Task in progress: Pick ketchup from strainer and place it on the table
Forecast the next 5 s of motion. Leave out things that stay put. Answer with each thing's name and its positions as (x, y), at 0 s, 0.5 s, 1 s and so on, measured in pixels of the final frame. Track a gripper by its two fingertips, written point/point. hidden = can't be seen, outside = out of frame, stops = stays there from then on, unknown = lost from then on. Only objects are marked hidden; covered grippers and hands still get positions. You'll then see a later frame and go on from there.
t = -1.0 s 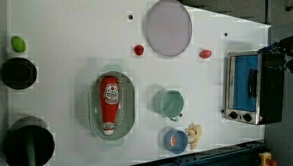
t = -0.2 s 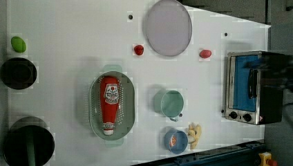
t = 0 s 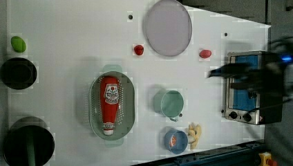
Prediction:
red ketchup bottle: (109, 104) (109, 104) (109, 104) (109, 102) (110, 101) (113, 102) (127, 98) (151, 86) (190, 64) (227, 60) (223, 67)
robot gripper: (208, 76)/(230, 86) (135, 110)/(156, 111) (113, 109)/(133, 111) (106, 106)/(125, 107) (101, 103)/(118, 103) (106, 102)/(120, 103) (117, 99)/(134, 100) (139, 86)/(158, 89) (179, 61)/(197, 66) (217, 57)/(234, 62) (213, 65)/(229, 70)

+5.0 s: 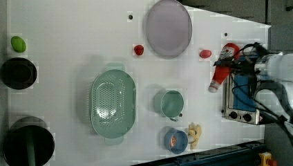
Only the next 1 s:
red ketchup bottle: (224, 66) (203, 84) (187, 86)
robot gripper: (214, 64)/(230, 68) (194, 81)/(209, 85) (189, 82)/(203, 89)

